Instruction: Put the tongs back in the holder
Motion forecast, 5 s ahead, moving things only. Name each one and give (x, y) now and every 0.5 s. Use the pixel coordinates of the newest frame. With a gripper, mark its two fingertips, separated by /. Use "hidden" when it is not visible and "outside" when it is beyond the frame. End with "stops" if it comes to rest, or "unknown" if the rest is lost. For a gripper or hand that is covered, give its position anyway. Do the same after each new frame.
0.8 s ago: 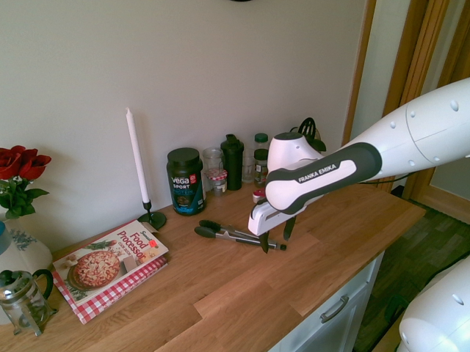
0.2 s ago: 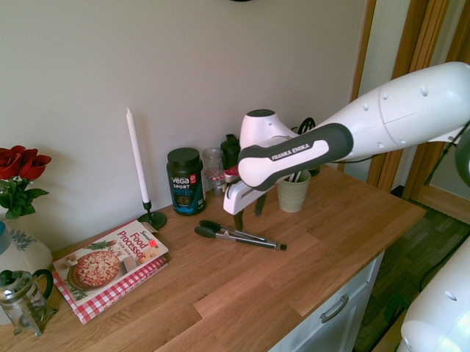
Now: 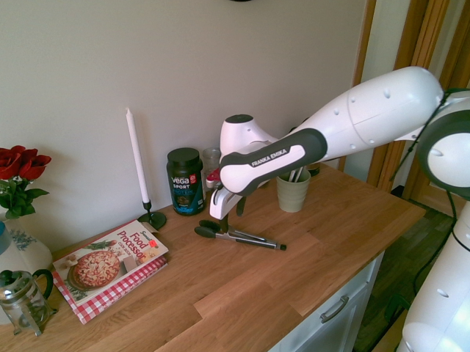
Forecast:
metal tongs with black tips: (238, 235) (238, 235) (238, 235) (238, 235) (238, 235) (238, 235) (236, 217) (237, 190) (251, 149) (290, 124) (294, 151)
robot gripper: (224, 232)/(239, 215) (212, 241)/(221, 222) (214, 246)/(222, 226) (215, 247)/(223, 230) (219, 244)/(223, 232) (222, 240)/(224, 232) (224, 215)/(228, 208) (233, 181)/(238, 176) (247, 138)/(253, 133) (287, 114)/(293, 109) (291, 145)/(297, 141)

